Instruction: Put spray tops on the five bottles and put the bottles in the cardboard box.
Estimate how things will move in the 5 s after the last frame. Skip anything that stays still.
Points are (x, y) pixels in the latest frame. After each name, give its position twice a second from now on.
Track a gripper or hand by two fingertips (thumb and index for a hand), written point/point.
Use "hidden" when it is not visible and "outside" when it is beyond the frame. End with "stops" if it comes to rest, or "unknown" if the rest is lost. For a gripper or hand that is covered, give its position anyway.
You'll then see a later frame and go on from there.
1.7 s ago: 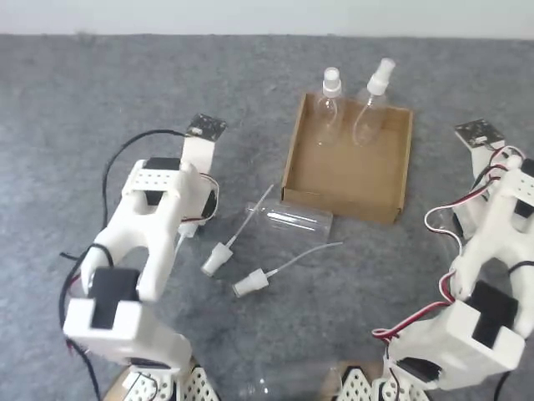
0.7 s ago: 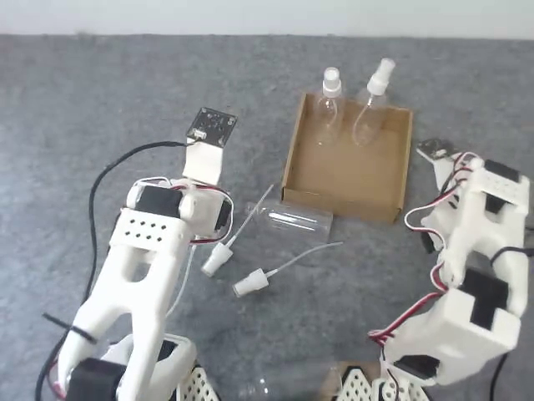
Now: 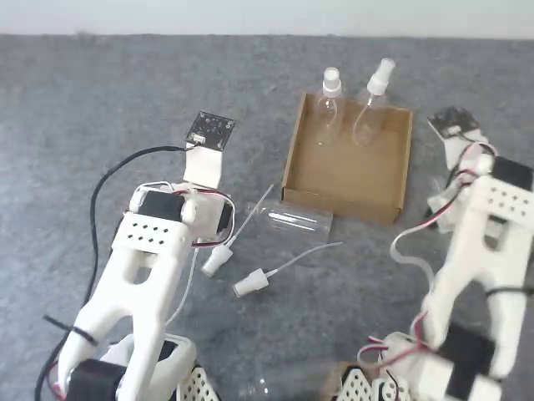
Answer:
white spray top with tube: (194, 258) (186, 251) (178, 244) (154, 190) (140, 142) (154, 130) (165, 132) (173, 147) (193, 167) (220, 189) (227, 191)
clear plastic bottle: (449, 214) hidden hidden (229, 226) (230, 229) (229, 233) (228, 236) (228, 234) (232, 230) (238, 224) (239, 218)
left gripper: (194, 216)/(211, 221) (183, 207)/(200, 210) (172, 197)/(189, 200) (133, 128)/(152, 123) (101, 82)/(124, 68) (115, 73)/(138, 62) (130, 72)/(152, 64) (142, 96)/(164, 90) (169, 123)/(190, 120) (205, 150)/(226, 152) (193, 141)/(221, 143)
right gripper: (436, 222)/(467, 209) (367, 239)/(397, 218) (297, 256)/(326, 227) (234, 239)/(271, 213) (211, 237)/(250, 212) (209, 241)/(249, 216) (208, 243)/(248, 218) (207, 242)/(248, 216) (209, 239)/(248, 210) (214, 234)/(247, 201) (214, 224)/(248, 194)

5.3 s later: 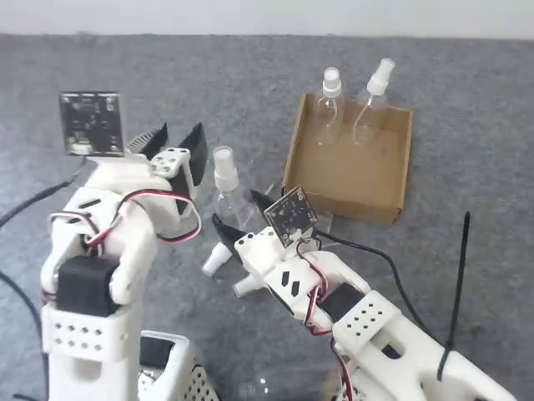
white spray top with tube: (229, 188) (230, 190) (247, 162) (260, 129) (229, 140) (244, 167) (373, 117) (386, 115) (382, 119) (380, 123) (379, 126)
clear plastic bottle: (239, 213) (239, 215) (255, 188) (265, 160) (238, 171) (249, 187) (369, 135) (383, 137) (379, 140) (377, 144) (376, 147)
left gripper: (165, 123)/(201, 122) (187, 140)/(220, 144) (174, 154)/(210, 158) (175, 178)/(218, 190) (196, 192)/(249, 217) (201, 194)/(258, 221) (195, 193)/(255, 211) stops
right gripper: (213, 213)/(250, 190) (213, 215)/(250, 191) (229, 185)/(271, 166) (238, 156)/(286, 138) (214, 174)/(261, 152) (218, 186)/(267, 163) (344, 125)/(391, 118) (361, 127)/(403, 124) (355, 125)/(398, 124) (354, 130)/(396, 128) (352, 135)/(396, 133)

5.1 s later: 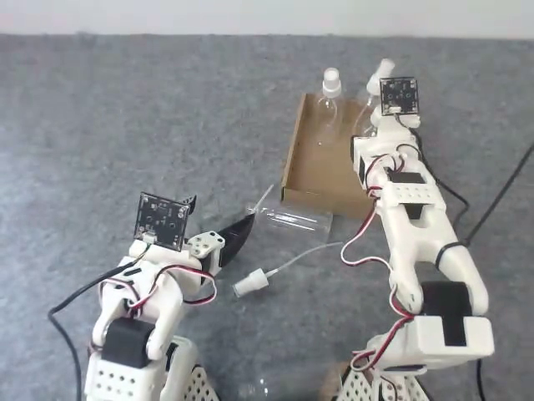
white spray top with tube: (379, 127) (381, 129) hidden hidden hidden (390, 132) stops
left gripper: (196, 195)/(255, 212) (196, 195)/(255, 212) (196, 195)/(255, 212) (196, 195)/(255, 212) (196, 195)/(255, 212) (188, 195)/(242, 208) (146, 197)/(187, 203) (93, 200)/(117, 198) (62, 207)/(83, 202) stops
right gripper: (352, 136)/(395, 134) (354, 138)/(403, 135) (354, 138)/(406, 135) (358, 136)/(409, 134) (361, 134)/(411, 132) (334, 177)/(384, 160) (305, 219)/(349, 190) (275, 261)/(310, 221) (274, 251)/(302, 206) (276, 242)/(300, 205) (271, 244)/(295, 213)

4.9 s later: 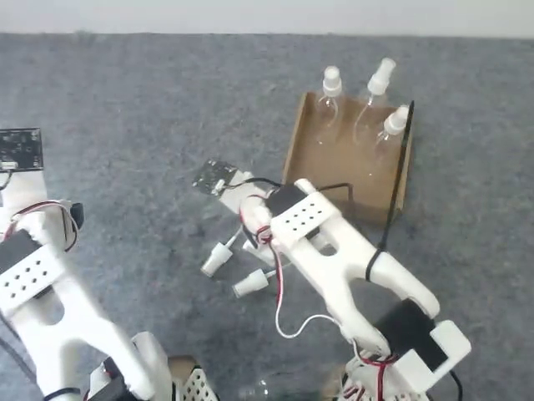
clear plastic bottle: (293, 382) (293, 382) (293, 382) (293, 382) (293, 382) (293, 382) (293, 381) (300, 365) (329, 305) (341, 310) (343, 311)
left gripper: (61, 209)/(82, 204) (72, 208)/(92, 205) (75, 211)/(95, 209) (118, 206)/(139, 203) (130, 210)/(165, 206) (135, 225)/(169, 220) (154, 254)/(182, 253) stops
right gripper: (271, 241)/(294, 209) (273, 255)/(298, 227) (325, 277)/(350, 256) (365, 280)/(387, 265) (385, 282)/(404, 272) (386, 279)/(404, 271) stops
hand on the left: outside outside outside outside outside outside (209, 383)/(219, 349) (288, 382)/(272, 329) (271, 323)/(262, 257) (234, 329)/(234, 278) outside

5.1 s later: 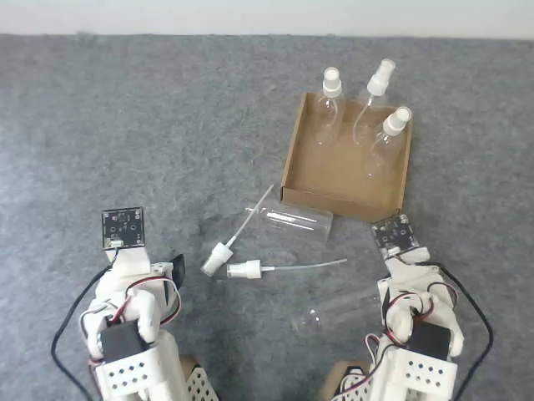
left gripper: (154, 254)/(182, 253) (154, 254)/(182, 253) (154, 254)/(182, 253) (154, 254)/(182, 253) (154, 254)/(182, 253) (154, 254)/(182, 253) (156, 253)/(185, 253) (160, 251)/(190, 253) (166, 237)/(197, 241) (164, 229)/(196, 233) (164, 228)/(196, 233)
right gripper: (387, 277)/(406, 269) (395, 278)/(415, 269) (361, 304)/(377, 277) (332, 335)/(333, 295) (332, 335)/(328, 293) (333, 333)/(325, 296) (336, 296)/(342, 266) (342, 236)/(371, 212) (439, 227)/(471, 210) (496, 235)/(524, 222) outside

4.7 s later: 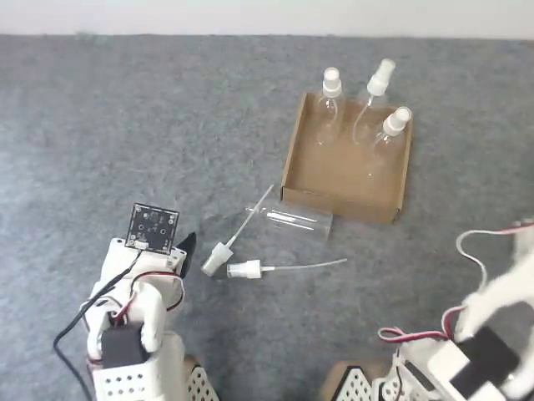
clear plastic bottle: hidden hidden hidden hidden hidden hidden hidden (516, 303) (485, 282) (484, 274) (505, 274)
left gripper: (164, 227)/(195, 232) (164, 229)/(196, 234) (164, 229)/(196, 234) (166, 232)/(197, 237) (167, 235)/(198, 240) stops
right gripper: (526, 247)/(532, 234) outside outside outside outside (400, 259)/(430, 255) (397, 266)/(427, 262) (392, 285)/(422, 280) (392, 285)/(422, 280) (395, 276)/(425, 272) (400, 261)/(430, 258)

